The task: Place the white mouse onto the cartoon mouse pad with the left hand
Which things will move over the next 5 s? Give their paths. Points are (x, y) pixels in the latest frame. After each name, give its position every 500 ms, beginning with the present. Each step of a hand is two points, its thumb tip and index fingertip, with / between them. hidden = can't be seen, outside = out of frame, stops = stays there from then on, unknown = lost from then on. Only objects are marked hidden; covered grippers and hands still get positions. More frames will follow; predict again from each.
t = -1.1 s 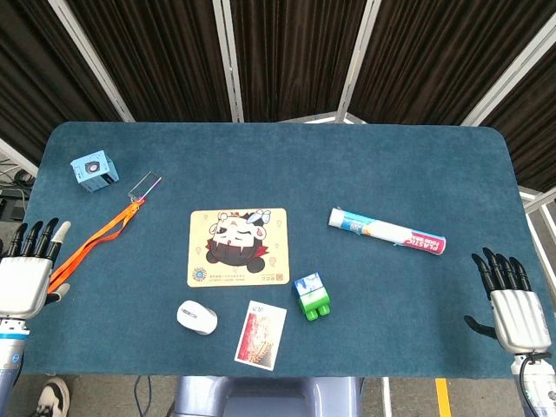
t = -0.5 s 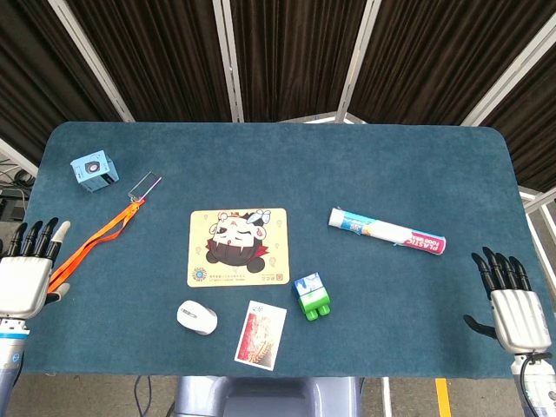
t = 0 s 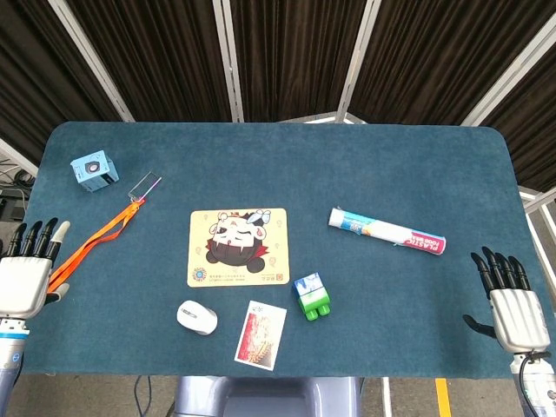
white computer mouse: (197, 317) (197, 317) (197, 317) (197, 317) (197, 317) (197, 317) (200, 316) (206, 300) (216, 265) (229, 244) (237, 248)
left robot hand: (68, 286)/(68, 223) (86, 293)/(93, 234) (122, 306)/(139, 258) (151, 319)/(173, 278) (170, 329)/(194, 291) (182, 332)/(206, 296) (190, 331)/(214, 297) (197, 314)/(221, 284) (210, 276)/(235, 252) (224, 254)/(249, 237) (232, 256)/(259, 247)

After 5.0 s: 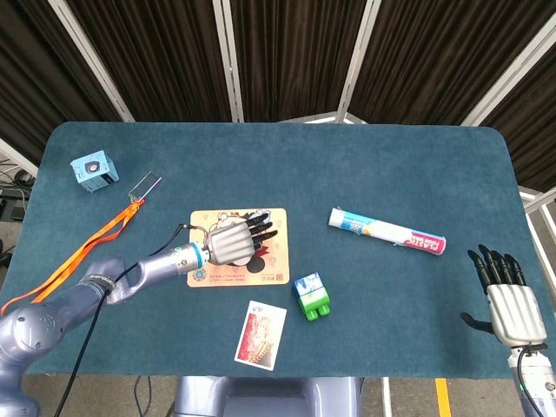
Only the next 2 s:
left robot hand: (232, 256)/(259, 247) (234, 260)/(261, 252) (235, 259)/(261, 251) (231, 260)/(270, 245) (219, 259)/(255, 236)

